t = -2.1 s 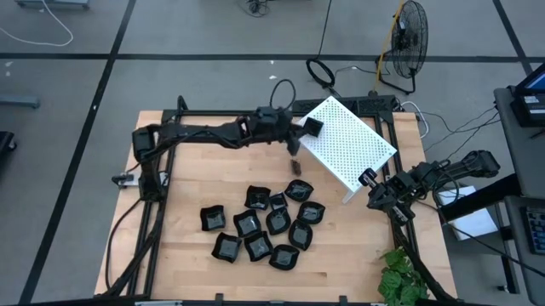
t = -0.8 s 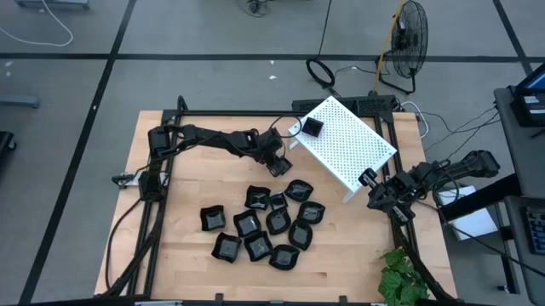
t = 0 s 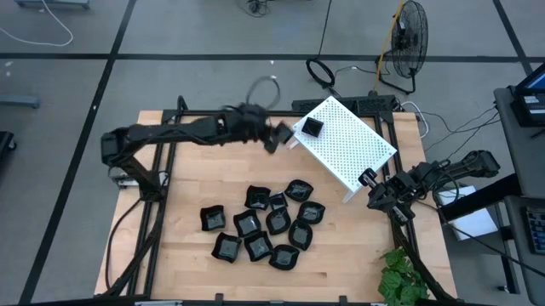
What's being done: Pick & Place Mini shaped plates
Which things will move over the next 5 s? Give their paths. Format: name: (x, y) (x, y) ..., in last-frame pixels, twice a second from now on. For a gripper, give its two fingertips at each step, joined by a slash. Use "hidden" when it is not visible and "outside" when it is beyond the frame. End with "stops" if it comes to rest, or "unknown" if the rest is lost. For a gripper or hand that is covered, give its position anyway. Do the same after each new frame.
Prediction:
small black square dish: (284, 133) (307, 118) (313, 122) stops
robot's left gripper: (278, 126)/(278, 126) (299, 116)/(299, 116) (305, 119)/(306, 119) (304, 117)/(306, 118) (278, 113)/(279, 116) (214, 128)/(216, 130) (210, 141)/(211, 143) stops

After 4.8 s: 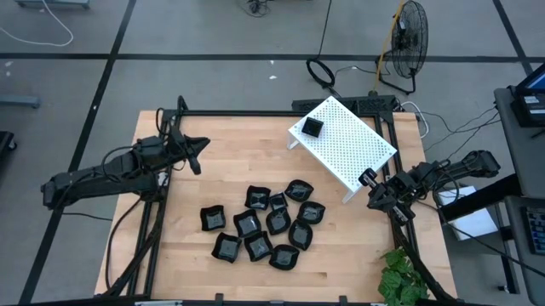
robot's left gripper: (210, 138)/(211, 140) (210, 138)/(211, 140) (211, 137)/(215, 142) (216, 135)/(221, 144) (212, 139)/(215, 148) (212, 140)/(215, 148) (207, 154)/(209, 162) (217, 157)/(219, 165) (227, 178)/(226, 186) (262, 193)/(263, 204) (281, 181)/(283, 192)

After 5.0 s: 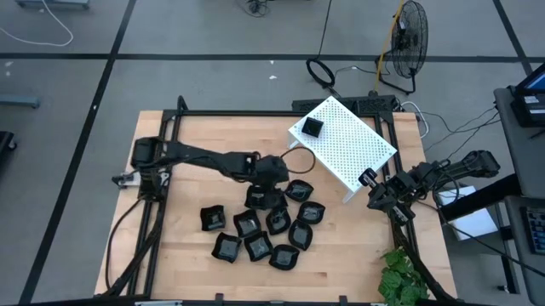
small black square dish: (278, 201) (278, 201) (278, 201) (278, 201) (278, 201) (277, 200) (277, 198) (276, 196) (279, 173) (299, 127) (309, 121)
robot's left gripper: (281, 181)/(283, 192) (278, 189)/(280, 201) (276, 188)/(278, 200) (276, 188)/(277, 200) (276, 188)/(277, 200) (276, 188)/(277, 199) (276, 190)/(277, 195) (276, 189)/(276, 190) (276, 169)/(276, 170) (295, 111)/(296, 112) (306, 117)/(307, 117)

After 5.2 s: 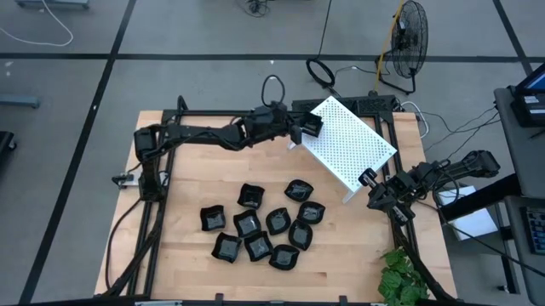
robot's left gripper: (305, 116)/(306, 117) (305, 117)/(307, 119) (302, 112)/(304, 116) (292, 119)/(294, 122) (298, 118)/(301, 121) (303, 118)/(305, 121) (309, 132)/(311, 135) (308, 141)/(309, 145) (303, 129)/(305, 132) (300, 123)/(302, 127) (290, 129)/(292, 133)

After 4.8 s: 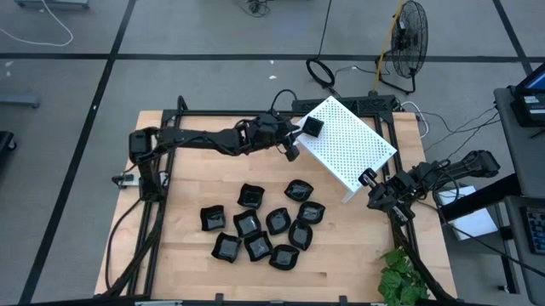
black wavy-edged plate: (250, 196) (250, 196) (251, 196) (254, 197) (266, 199) (268, 199) (268, 199) (269, 199) (264, 197) (261, 196) (260, 194)
robot's left gripper: (300, 127)/(302, 131) (260, 137)/(262, 142) (232, 173)/(240, 179) (239, 187)/(247, 193) (243, 189)/(250, 196) (245, 185)/(252, 192) (251, 184)/(257, 192) (257, 186)/(262, 194) (256, 189)/(261, 196) (249, 182)/(256, 189) (254, 180)/(259, 187)

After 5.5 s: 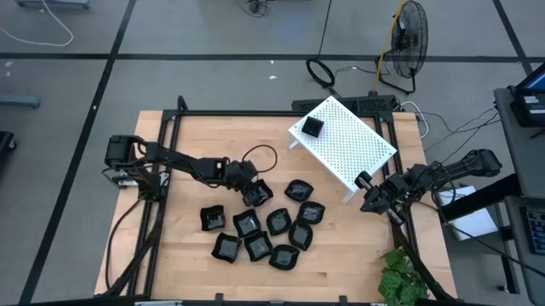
black wavy-edged plate: (259, 193) (256, 170) (256, 146) (257, 148) (257, 149) (259, 147) (260, 150) (261, 150) (279, 140) (301, 128) (323, 116)
robot's left gripper: (255, 185)/(256, 187) (258, 169)/(258, 169) (252, 134)/(252, 135) (253, 136)/(253, 136) (253, 139)/(254, 140) (255, 139)/(255, 140) (256, 140)/(256, 141) (256, 142)/(257, 142) (258, 144)/(258, 146) (251, 135)/(259, 151) (220, 130)/(232, 143)
robot's right gripper: (361, 210)/(361, 210) (361, 210)/(361, 210) (361, 211)/(361, 211) (365, 206)/(365, 206) (362, 207)/(362, 207) (321, 167)/(323, 159) (267, 155)/(274, 142) (267, 153)/(273, 143) (270, 146)/(271, 146) (272, 147)/(272, 147) (332, 106)/(332, 106)

